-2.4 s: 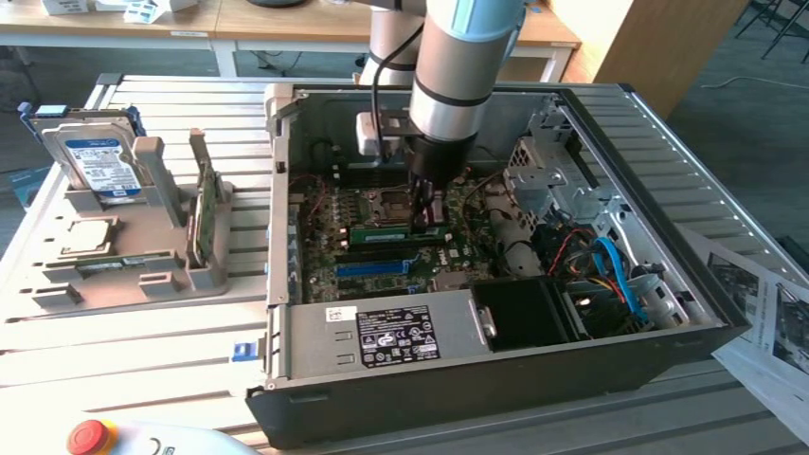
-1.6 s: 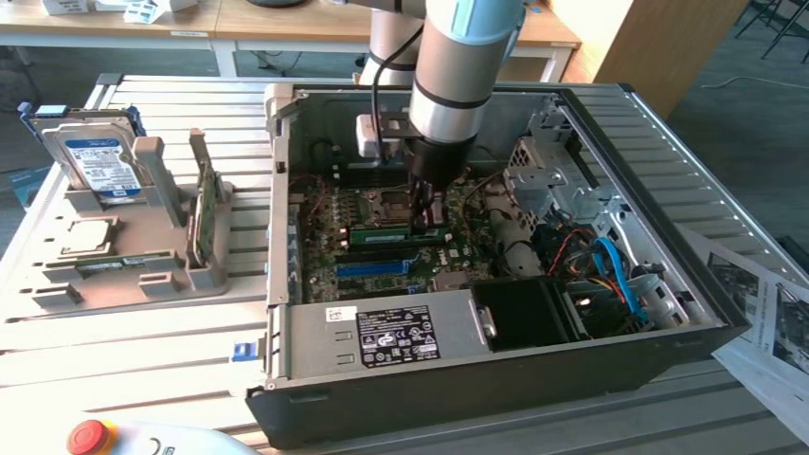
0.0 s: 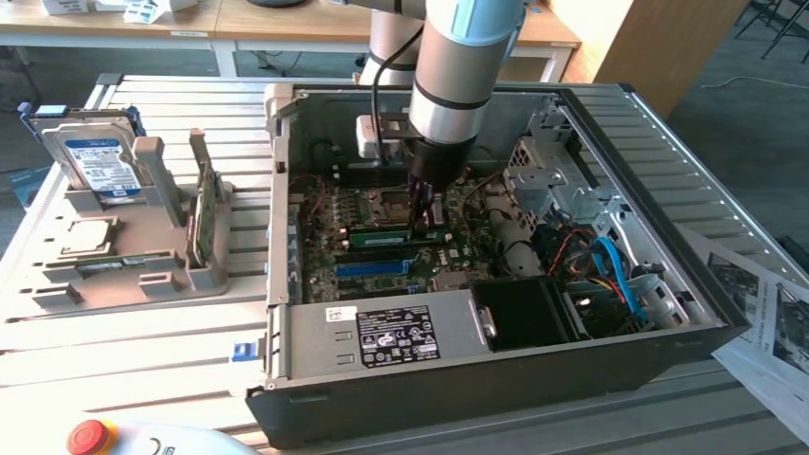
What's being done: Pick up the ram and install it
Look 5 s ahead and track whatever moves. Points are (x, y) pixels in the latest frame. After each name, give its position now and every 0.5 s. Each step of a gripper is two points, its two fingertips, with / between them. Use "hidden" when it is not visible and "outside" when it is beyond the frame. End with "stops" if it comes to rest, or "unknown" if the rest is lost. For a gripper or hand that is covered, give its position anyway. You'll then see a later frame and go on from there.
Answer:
gripper: (413, 230)/(415, 238) (413, 230)/(415, 238) (413, 230)/(415, 238) (413, 229)/(415, 238) (414, 225)/(416, 234) (416, 218)/(418, 227) (417, 213)/(419, 222) (418, 208)/(420, 218) (419, 203)/(421, 212) (420, 199)/(422, 208) (421, 194)/(423, 203)

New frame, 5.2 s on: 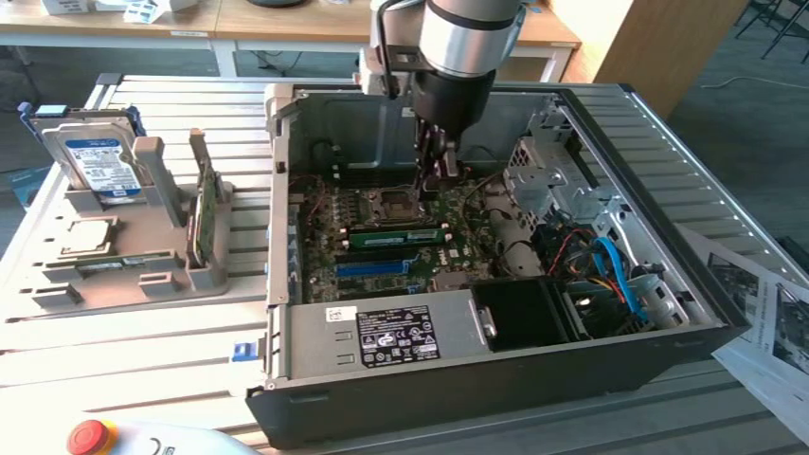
gripper: (421, 192)/(423, 201) (422, 186)/(425, 195) (423, 180)/(426, 190) (425, 175)/(427, 184) (426, 168)/(428, 178) (427, 162)/(430, 172) (428, 159)/(431, 168) stops

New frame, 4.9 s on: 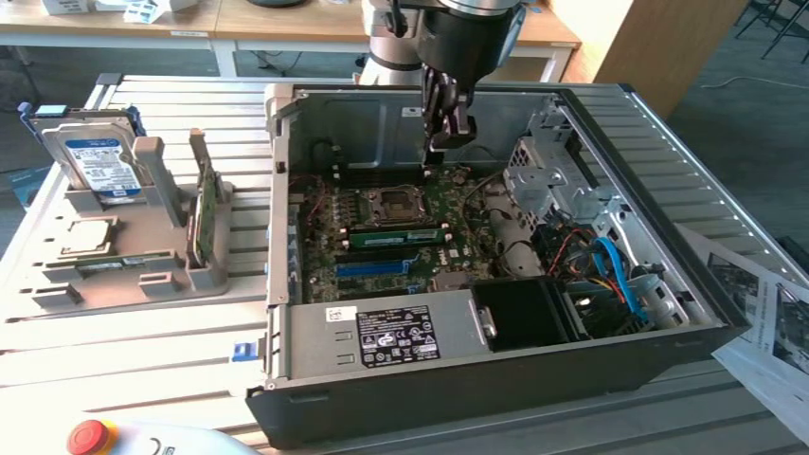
gripper: (429, 163)/(429, 163) (429, 163)/(429, 163) (429, 163)/(429, 163) (429, 163)/(429, 163) (433, 163)/(433, 163) (442, 162)/(442, 163) (450, 162)/(450, 163) (458, 162)/(458, 162) (465, 162)/(465, 162) stops

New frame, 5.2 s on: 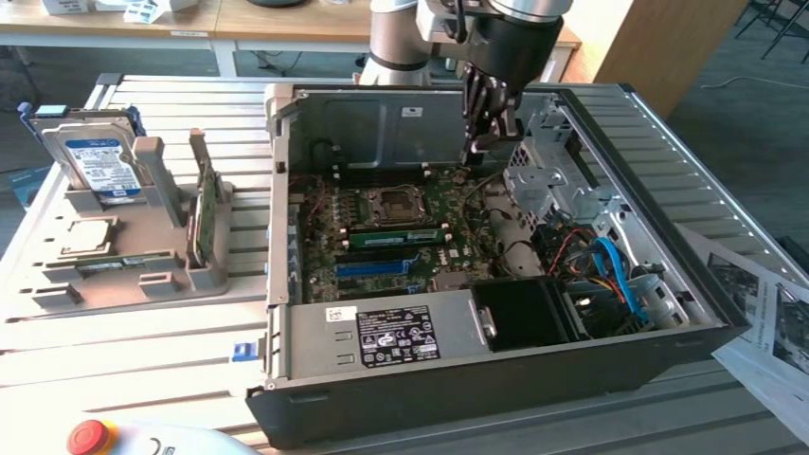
gripper: (469, 163)/(469, 164) (468, 165)/(469, 166) (468, 168)/(468, 169) (466, 172)/(467, 172) (466, 175)/(466, 175) (465, 177)/(465, 178) (464, 181)/(464, 181) (463, 185)/(463, 185) (462, 189)/(462, 190) (460, 194)/(460, 194) (459, 197)/(459, 198)

